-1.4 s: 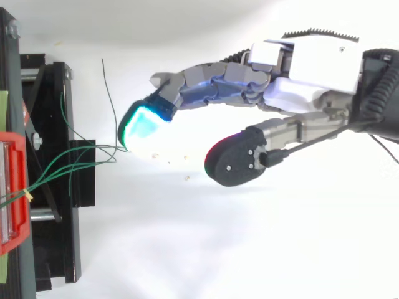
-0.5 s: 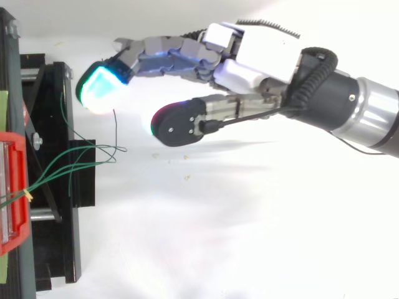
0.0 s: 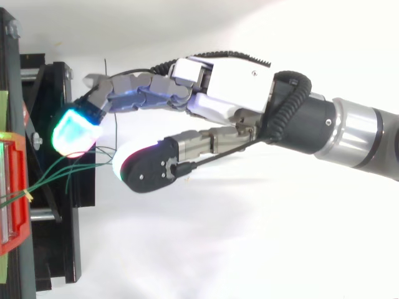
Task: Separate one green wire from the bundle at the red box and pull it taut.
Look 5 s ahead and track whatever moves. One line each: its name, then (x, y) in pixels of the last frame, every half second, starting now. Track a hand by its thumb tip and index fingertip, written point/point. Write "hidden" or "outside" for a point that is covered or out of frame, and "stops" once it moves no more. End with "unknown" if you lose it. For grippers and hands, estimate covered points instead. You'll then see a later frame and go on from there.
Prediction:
green wire bundle: (70, 166) (74, 177) (78, 187) (83, 198) (91, 208) (100, 218) (100, 218) (103, 224) (99, 228) (95, 237) (95, 245)
yellow wire tie: (28, 196) (29, 203) (29, 211) (30, 219) (33, 230) (36, 240) (41, 242) (42, 245) (46, 248) (47, 253) (45, 258)
robot hand: (118, 171)/(66, 154) (107, 193)/(63, 176) (96, 216)/(61, 198) (85, 236)/(59, 217) (75, 243)/(60, 230) (65, 250)/(61, 243) (67, 251)/(65, 245) (69, 264)/(68, 252) (70, 269)/(69, 256) (71, 278)/(68, 263) (66, 286)/(64, 270)

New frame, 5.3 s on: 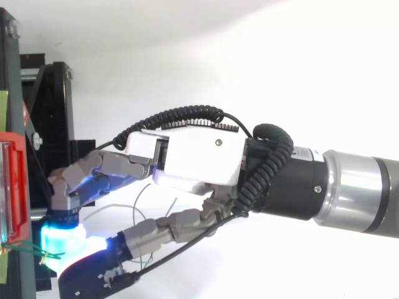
green wire bundle: (97, 243) (97, 245) (97, 248) (93, 250) (91, 251) (88, 255) (81, 262) (93, 249) (95, 235) (92, 231) (91, 232)
yellow wire tie: (44, 258) (41, 260) (38, 262) (38, 264) (41, 264) (45, 262) (49, 255) (22, 251) (1, 248) stops
robot hand: (59, 283)/(60, 271) (55, 285)/(56, 273) (51, 286)/(53, 275) (53, 290)/(53, 276) (65, 294)/(57, 278) (66, 294)/(59, 278) (49, 285)/(57, 278) (41, 274)/(52, 268) (39, 271)/(48, 261) (50, 281)/(48, 264) (57, 283)/(51, 265)

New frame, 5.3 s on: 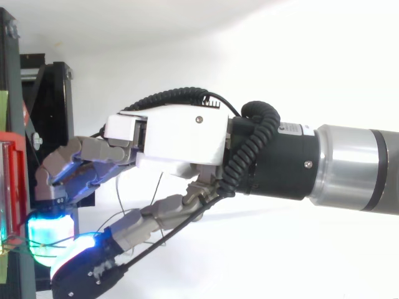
green wire bundle: (92, 235) (94, 238) (91, 229) (89, 223) (89, 216) (86, 202) (92, 181) (95, 179) (89, 183) stops
yellow wire tie: (2, 249) (1, 249) (1, 248) hidden hidden hidden hidden hidden (81, 215) (78, 213) (75, 213)
robot hand: (52, 282)/(51, 265) (40, 272)/(48, 263) (55, 276)/(50, 259) (55, 267)/(53, 252) (50, 253)/(55, 244) (69, 252)/(61, 235) (61, 223)/(68, 214) (69, 222)/(72, 211) (82, 229)/(76, 213) (82, 226)/(76, 211) (69, 219)/(73, 211)

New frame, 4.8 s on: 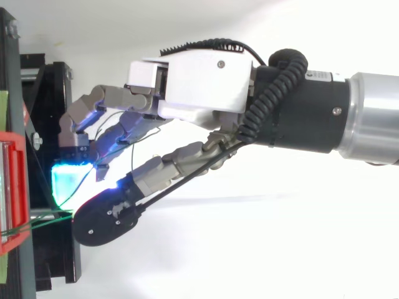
green wire bundle: (87, 182) (89, 184) (91, 180) (92, 176) (92, 173) (96, 171) (104, 170) (112, 170) (117, 173) (114, 180) (109, 183)
yellow wire tie: (75, 213) hidden hidden (79, 209) hidden hidden hidden hidden (111, 175) (92, 185) (70, 193)
robot hand: (73, 220)/(74, 211) (64, 217)/(73, 211) (83, 221)/(77, 207) (83, 215)/(80, 203) (67, 198)/(81, 198) (79, 190)/(93, 190) (108, 180)/(120, 178) (137, 170)/(147, 165) (155, 167)/(162, 161) (149, 175)/(150, 170) (132, 183)/(130, 178)

